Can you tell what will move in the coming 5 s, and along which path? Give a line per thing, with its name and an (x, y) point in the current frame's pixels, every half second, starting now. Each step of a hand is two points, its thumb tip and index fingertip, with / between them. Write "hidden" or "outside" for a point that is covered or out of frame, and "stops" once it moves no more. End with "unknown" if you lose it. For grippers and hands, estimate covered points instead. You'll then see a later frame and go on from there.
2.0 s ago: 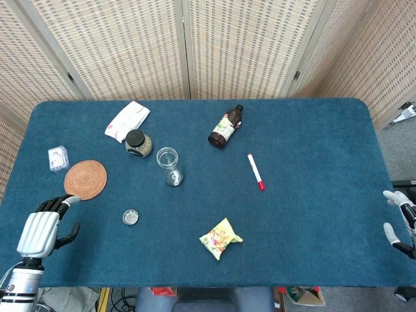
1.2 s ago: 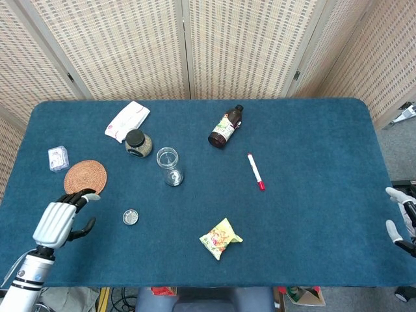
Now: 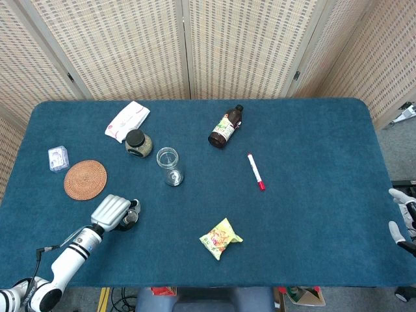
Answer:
small round metal tea strainer: (131, 217) (131, 217) (131, 217) (131, 217) (133, 214) (131, 191) (142, 169) (155, 157) (165, 156) stops
left robot hand: (133, 223)/(138, 211) (134, 221)/(136, 214) (134, 219)/(134, 214) (135, 219)/(134, 215) (132, 215)/(132, 212) (131, 191)/(131, 187) (141, 169)/(142, 165) (154, 157)/(155, 153) (165, 155)/(167, 151) stops
right robot hand: (391, 222)/(389, 190) (393, 223)/(391, 190) (395, 224)/(393, 191) (395, 224)/(394, 192) (395, 224)/(394, 192) (393, 224)/(392, 191) (393, 224)/(391, 191) (394, 224)/(393, 191) (397, 224)/(395, 192) (398, 225)/(396, 192) (400, 226)/(396, 192)

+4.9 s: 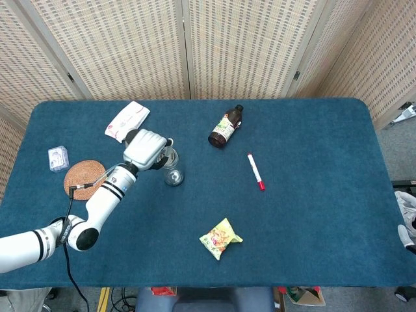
left robot hand: (167, 158)/(168, 153) (167, 156)/(171, 150) (164, 164)/(173, 152) (164, 166)/(172, 154) (163, 168)/(168, 157) (164, 170)/(167, 158) (164, 169)/(167, 158) (162, 167)/(170, 154) (161, 167)/(168, 156) (160, 166)/(167, 153) (125, 172)/(130, 151)

